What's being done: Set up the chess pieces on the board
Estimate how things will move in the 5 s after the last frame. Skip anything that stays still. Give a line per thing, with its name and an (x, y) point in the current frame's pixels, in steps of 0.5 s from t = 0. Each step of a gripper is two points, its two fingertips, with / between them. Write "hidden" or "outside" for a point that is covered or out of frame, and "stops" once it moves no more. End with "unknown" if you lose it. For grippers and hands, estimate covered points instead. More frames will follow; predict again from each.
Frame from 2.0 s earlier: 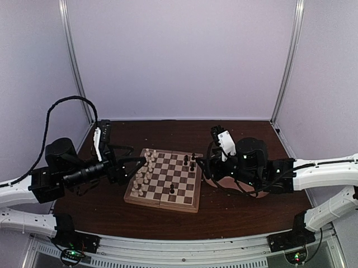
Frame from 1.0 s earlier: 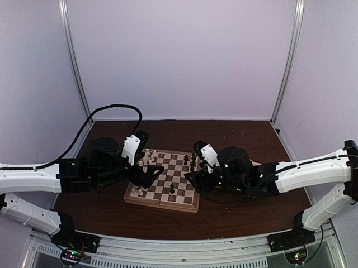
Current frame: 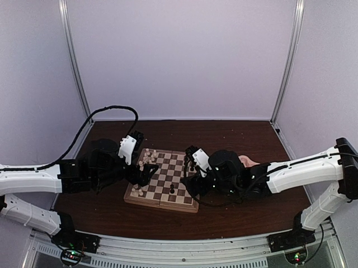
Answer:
left gripper: (158, 166)/(157, 169) (156, 167)/(155, 169) (155, 166)/(154, 169) (153, 165)/(152, 168) (152, 164)/(151, 167) (149, 163)/(148, 166) (146, 161)/(144, 164) (142, 159)/(140, 163) stops
right gripper: (181, 179)/(182, 182) (178, 179)/(180, 182) (176, 182)/(178, 185) (171, 189)/(179, 196) (166, 196)/(180, 206) (164, 199)/(180, 210) (164, 198)/(180, 210) (164, 197)/(180, 210) (168, 191)/(181, 204) (171, 187)/(182, 200) (173, 185)/(183, 198)

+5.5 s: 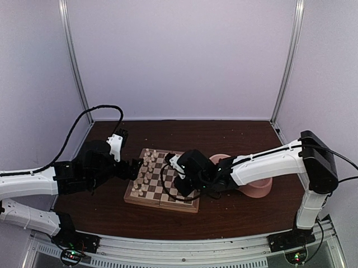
left gripper: (143, 160)/(141, 164) (143, 160)/(141, 164) (143, 160)/(141, 164) (144, 160)/(142, 164) (144, 160)/(142, 164) (144, 160)/(142, 164) (146, 161)/(144, 165) (150, 163)/(148, 166) (154, 165)/(153, 168) stops
right gripper: (176, 183)/(184, 195) (186, 177)/(192, 187) (191, 174)/(196, 184) (191, 174)/(196, 183) (191, 174)/(196, 184) (190, 174)/(196, 184) (196, 173)/(201, 181) (206, 171)/(211, 176) (215, 169)/(220, 172) stops

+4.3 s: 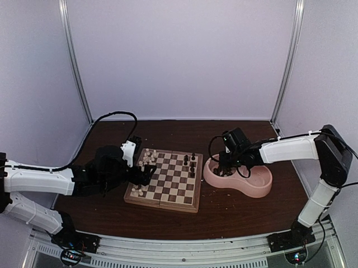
tall dark chess piece: hidden hidden hidden hidden hidden hidden hidden (216, 161) (205, 166) (193, 171) (195, 171)
left gripper: (156, 166)/(155, 169) (156, 166)/(155, 168) (156, 165)/(154, 168) (157, 166)/(156, 168) (163, 171)/(162, 174) (168, 176)/(167, 178) (172, 179)/(171, 181) (175, 181)/(175, 184) (172, 176)/(177, 186) (169, 172)/(179, 187) (168, 167)/(179, 187)
right gripper: (220, 169)/(225, 170) (218, 169)/(223, 171) (216, 169)/(221, 172) (219, 165)/(223, 168) (215, 157)/(218, 163) (214, 154)/(217, 160) (217, 153)/(218, 157) (218, 152)/(219, 156) (208, 156)/(209, 159) (198, 159)/(199, 162) (199, 160)/(201, 163)

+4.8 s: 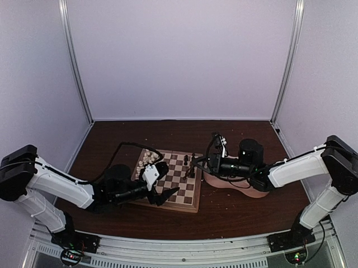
tall dark chess piece: (187, 173) (204, 169) (220, 164) hidden hidden hidden hidden hidden hidden (195, 159) (186, 167)
left gripper: (168, 169)/(180, 188) (167, 166)/(179, 185) (167, 162)/(179, 182) (167, 163)/(178, 183) (166, 162)/(178, 182) (165, 162)/(177, 182) (165, 162)/(177, 182) (165, 162)/(176, 183) (166, 165)/(173, 183) (167, 167)/(168, 173) (170, 166)/(169, 169)
right gripper: (192, 161)/(194, 164) (206, 158)/(208, 162) (219, 155)/(221, 161) (217, 168)/(221, 172) (217, 170)/(222, 173) (216, 170)/(221, 174) (215, 170)/(220, 174) (214, 170)/(219, 174) (213, 168)/(216, 172) (199, 165)/(200, 168) (187, 172)/(188, 175)

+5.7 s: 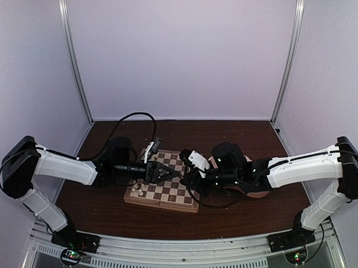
tall dark chess piece: (181, 176) (181, 177) hidden hidden hidden (177, 172) (176, 169) (177, 169) (177, 169) (179, 171) (182, 176)
left gripper: (179, 174)/(178, 175) (182, 176)/(181, 178) (182, 177)/(182, 179) (182, 176)/(181, 178) (178, 172)/(177, 174) (174, 169)/(173, 170) (172, 165)/(172, 167) (173, 166)/(172, 167) (173, 166)/(172, 167) (176, 168)/(175, 170) (181, 173)/(180, 175)
right gripper: (180, 180)/(182, 183) (180, 181)/(181, 183) (179, 182)/(180, 184) (178, 180)/(177, 186) (179, 179)/(179, 184) (180, 178)/(180, 180) (180, 175)/(181, 178) (181, 174)/(182, 177) (181, 175)/(182, 177) (185, 173)/(186, 175) (194, 167)/(194, 169)

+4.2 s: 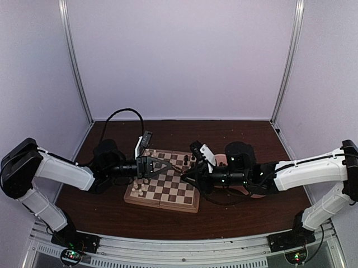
tall dark chess piece: (177, 169) (180, 173) (184, 177) (186, 181) (181, 186) (181, 186) (181, 186) (181, 186) (181, 186) hidden hidden
dark chess piece: hidden hidden hidden hidden hidden hidden (195, 161) (185, 169) (174, 176) (168, 185) (167, 190)
left gripper: (173, 165)/(172, 167) (178, 170)/(177, 172) (184, 175)/(182, 178) (188, 180)/(186, 183) (183, 184)/(180, 187) (177, 178)/(175, 181) (168, 173)/(167, 178) (162, 169)/(166, 183) (163, 171)/(167, 190) (167, 178)/(168, 195) (167, 184)/(168, 196)
right gripper: (181, 176)/(181, 179) (189, 170)/(190, 173) (197, 164)/(198, 167) (204, 159)/(205, 162) (206, 159)/(207, 162) (204, 160)/(205, 163) (194, 164)/(195, 167) (185, 171)/(185, 174) (175, 179)/(176, 182) (169, 187)/(170, 190) (168, 192)/(169, 195)

